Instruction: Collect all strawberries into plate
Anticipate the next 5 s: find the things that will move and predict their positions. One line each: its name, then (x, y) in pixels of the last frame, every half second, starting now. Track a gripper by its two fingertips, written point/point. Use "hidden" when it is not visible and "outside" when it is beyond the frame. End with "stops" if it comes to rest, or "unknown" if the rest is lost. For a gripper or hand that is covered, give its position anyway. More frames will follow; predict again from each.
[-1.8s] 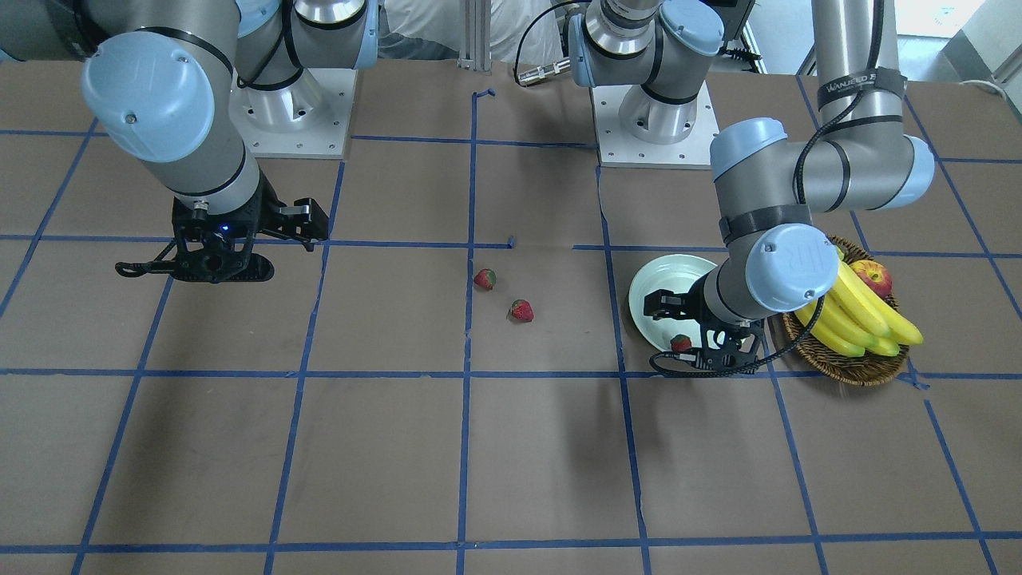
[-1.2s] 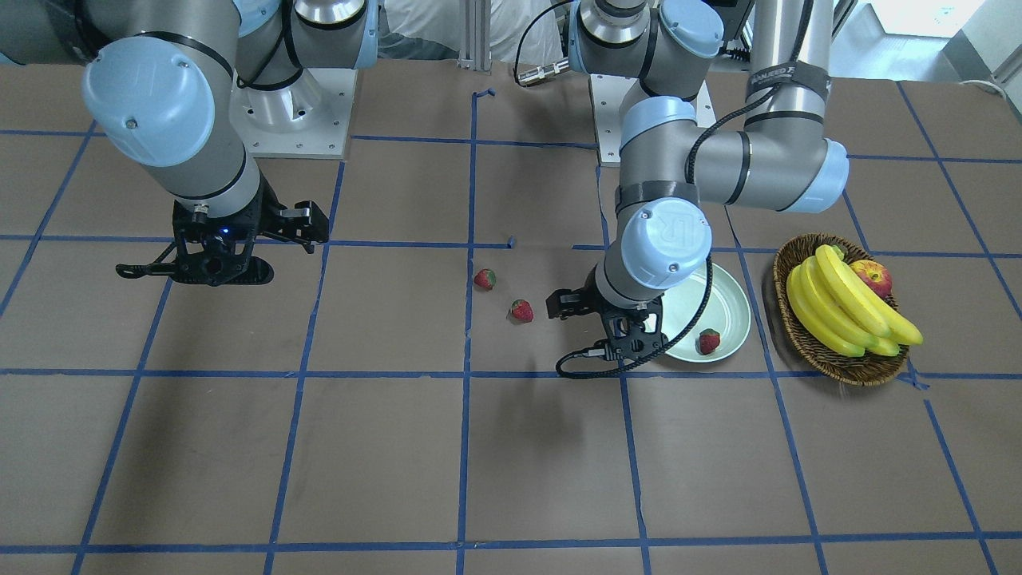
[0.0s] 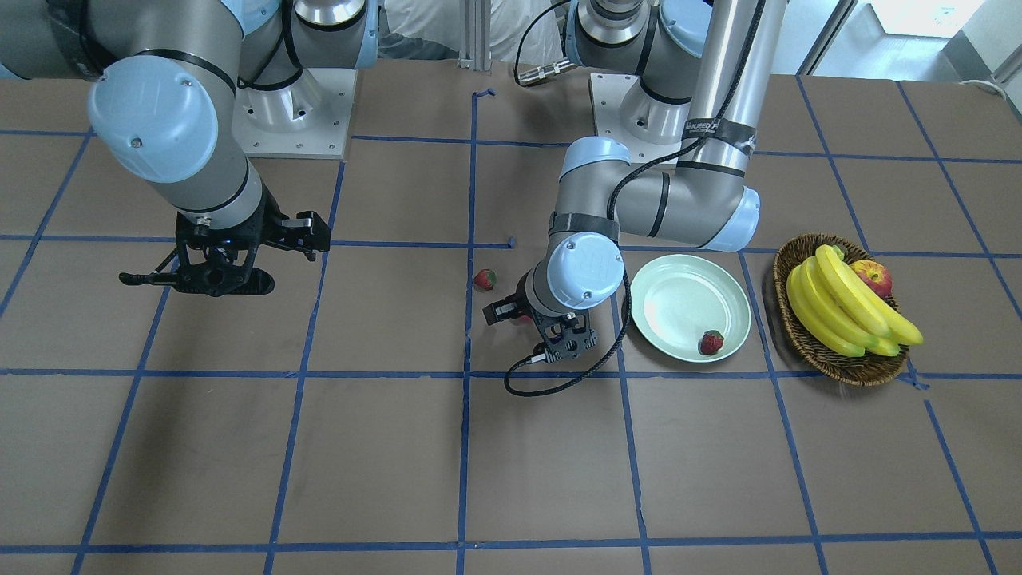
red strawberry: hidden hidden hidden (573, 327) hidden hidden hidden hidden (645, 292) stops
robot's left gripper: (544, 296)/(499, 313) (530, 302)/(509, 309) (541, 312)/(523, 316) (621, 319)/(601, 318) (674, 312)/(655, 308) (702, 314)/(655, 302) (671, 320)/(614, 314) (578, 295)/(523, 303) (520, 269)/(469, 284) (513, 268)/(465, 283) (505, 268)/(458, 281)

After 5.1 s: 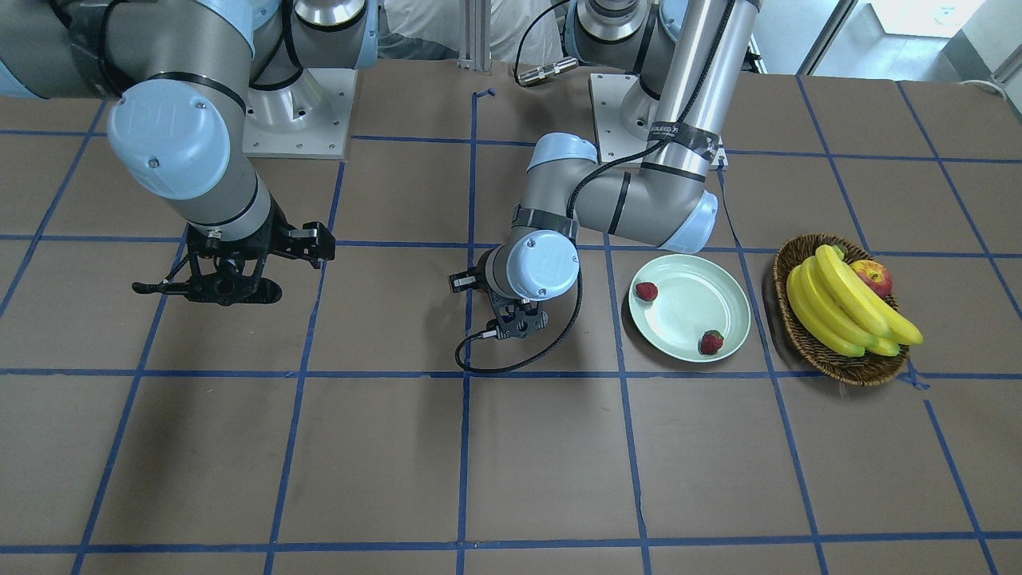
red strawberry: hidden hidden hidden hidden hidden (684, 342) (661, 327) stops
robot's left gripper: (502, 269)/(460, 280) (491, 274)/(473, 277) (512, 289)/(493, 292) (616, 302)/(595, 302) (699, 316)/(676, 313) (729, 331)/(675, 323) (748, 362)/(678, 348) (758, 359)/(684, 344) (765, 364)/(690, 349) (746, 336)/(676, 325) (744, 282)/(670, 279)
robot's right gripper: (316, 264)/(246, 262) (316, 264)/(246, 263) (315, 266)/(245, 265) (313, 268)/(243, 267) (313, 268)/(243, 267) (312, 267)/(241, 266) (319, 261)/(249, 260) (324, 259)/(253, 258) (328, 255)/(258, 255) (320, 250)/(248, 249) (302, 214)/(222, 212)

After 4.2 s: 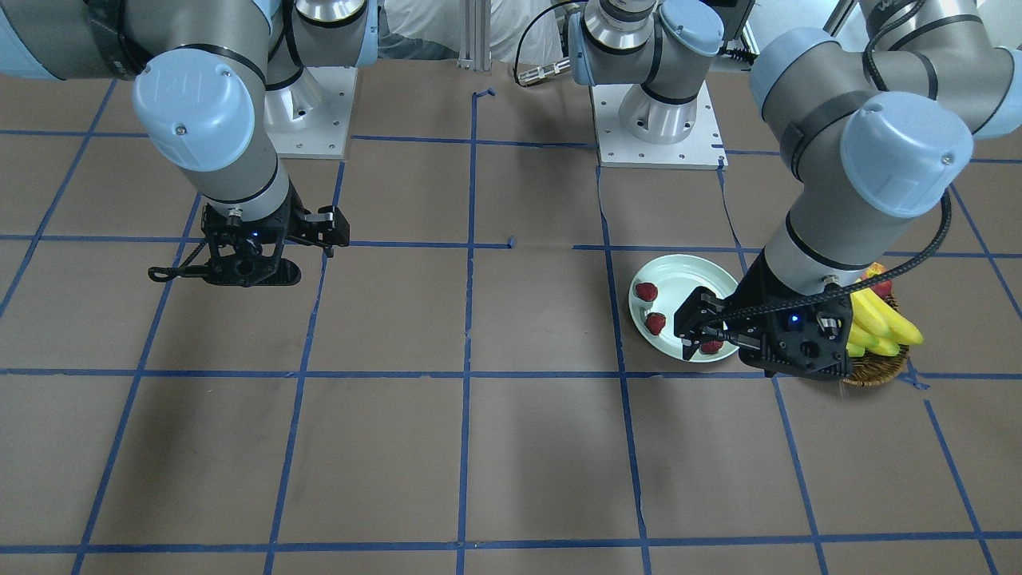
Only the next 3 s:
robot's left gripper: (762, 366)/(688, 352) (747, 321)/(676, 314) (741, 258)/(666, 255) (713, 227)/(639, 226) (682, 221)/(609, 217) (681, 211)/(608, 206) (682, 206)/(609, 202)
robot's right gripper: (328, 253)/(258, 253) (315, 245)/(241, 244) (300, 201)/(217, 199) (306, 194)/(223, 191) (312, 199)/(229, 197) (315, 206)/(234, 206) (315, 212)/(234, 211)

